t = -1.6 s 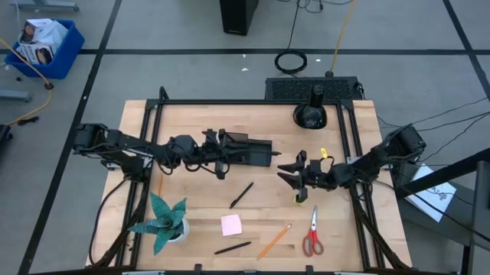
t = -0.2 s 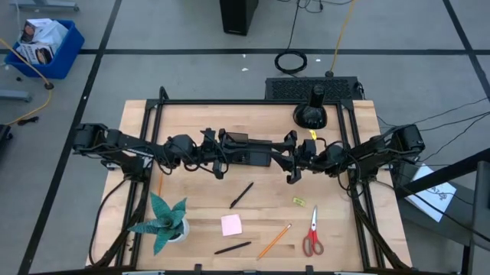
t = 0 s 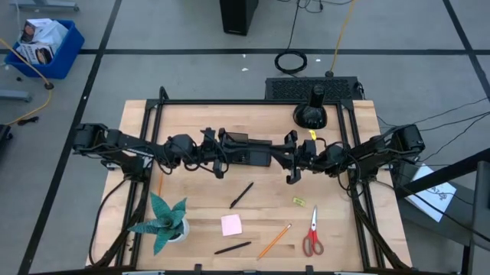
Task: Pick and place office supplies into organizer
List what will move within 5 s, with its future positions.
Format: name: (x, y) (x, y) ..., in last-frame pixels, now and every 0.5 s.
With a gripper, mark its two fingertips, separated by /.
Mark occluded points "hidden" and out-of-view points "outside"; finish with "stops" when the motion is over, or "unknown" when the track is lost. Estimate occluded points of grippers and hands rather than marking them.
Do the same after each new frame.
black pen: (263, 152) (263, 151) (263, 151) (250, 145) (249, 131) (249, 130) (248, 131) (246, 135) (245, 137) stops
robot's left gripper: (247, 147)/(247, 149) (247, 146)/(247, 148) (244, 136)/(244, 141) (220, 129)/(224, 137) (215, 130)/(220, 139) (201, 136)/(203, 145) (196, 140)/(197, 149) stops
robot's right gripper: (270, 149)/(270, 146) (270, 148)/(270, 146) (269, 148)/(269, 146) (263, 145)/(263, 144) (251, 130)/(251, 129) (249, 127)/(250, 126) (248, 128)/(248, 126) (246, 132)/(246, 131) (243, 136)/(243, 135) (238, 139)/(239, 138) (237, 137)/(239, 130)

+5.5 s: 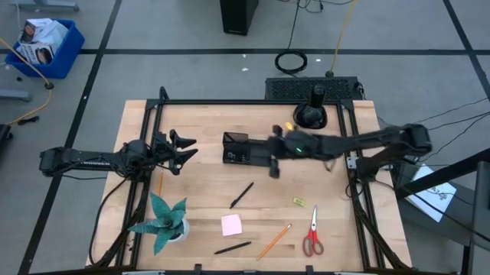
yellow-green eraser: (299, 201) (299, 201) (299, 201) (299, 201) (299, 201) (299, 201) (297, 201) (290, 198) (275, 190) (259, 177) (247, 162)
robot's right gripper: (253, 155)/(254, 147) (283, 175)/(285, 167) (294, 187)/(295, 180) (297, 203)/(298, 196) (296, 204)/(298, 197) (295, 204)/(297, 199) (294, 203)/(295, 200) (288, 201)/(289, 198) (272, 192)/(272, 189) (252, 178)/(253, 175) (243, 161)/(244, 158)

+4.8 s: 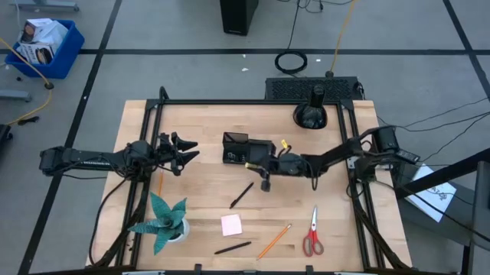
yellow-green eraser: (251, 166) (240, 156) (234, 155) stops
robot's right gripper: (247, 166)/(247, 163) (236, 157)/(236, 154) (230, 156)/(231, 153) (230, 154)/(231, 149) (229, 157)/(230, 149) (240, 182)/(239, 174) (267, 211)/(264, 204) (286, 232)/(282, 226) (290, 230)/(286, 224) (286, 235)/(282, 229) (288, 232)/(285, 228)

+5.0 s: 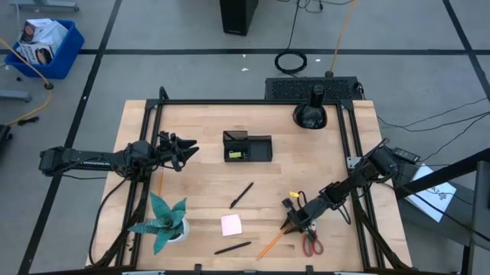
orange pencil: (274, 241) (271, 238) (267, 227) (261, 213) (255, 201) (251, 194) (247, 189) stops
robot's left gripper: (198, 142)/(199, 148) (198, 142)/(199, 148) (199, 143)/(199, 149) (199, 143)/(200, 149) (199, 145)/(200, 150) (204, 151)/(203, 156) (214, 174)/(212, 176) (224, 182)/(225, 184) (228, 191)/(229, 193) stops
robot's right gripper: (288, 232)/(285, 228) (285, 228)/(284, 227) (277, 219)/(276, 218) (273, 213)/(272, 212) (268, 190)/(268, 189) (261, 180)/(261, 179) (258, 186)/(258, 185) stops

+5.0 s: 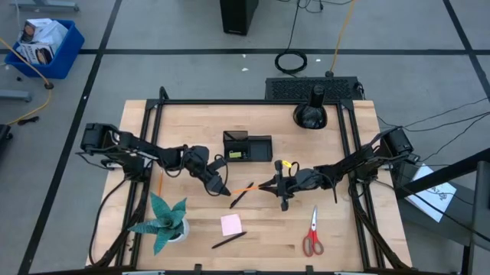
orange pencil: (247, 189) (245, 192) (244, 192) (244, 190) (244, 190) (245, 189) (247, 184) (250, 174) (252, 164) stops
robot's left gripper: (230, 193)/(230, 195) (232, 193)/(232, 194) (232, 194)/(232, 195) (231, 195)/(232, 197) (232, 196)/(232, 196) (232, 195)/(232, 195) (233, 191)/(233, 191) (240, 173)/(240, 174) stops
robot's right gripper: (258, 187)/(258, 186) (257, 189)/(257, 188) (257, 189)/(256, 188) (256, 187)/(256, 186) (255, 187)/(255, 186) (255, 188)/(255, 186) (257, 187)/(256, 178) (278, 174)/(278, 165) (274, 162)/(275, 154) (269, 158)/(268, 149) (264, 155)/(263, 147)

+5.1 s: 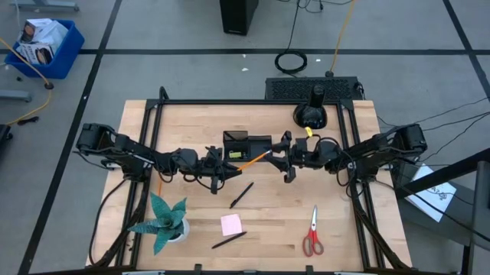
orange pencil: (253, 160) (255, 161) (253, 159) (250, 154) (246, 146) (246, 128) (247, 132) (244, 136) stops
robot's left gripper: (242, 171)/(242, 172) (242, 171)/(242, 172) (241, 161)/(241, 165) (223, 146)/(227, 154) (211, 132)/(216, 139) (205, 131)/(210, 138) stops
robot's right gripper: (264, 155)/(264, 147) (264, 154)/(264, 152) (264, 153)/(264, 152) (262, 151)/(262, 150) (253, 142)/(253, 141) (248, 125)/(248, 124) (246, 126)/(246, 125) (242, 131)/(242, 130) (239, 134)/(241, 126) (251, 175)/(247, 168) (259, 202)/(257, 195)

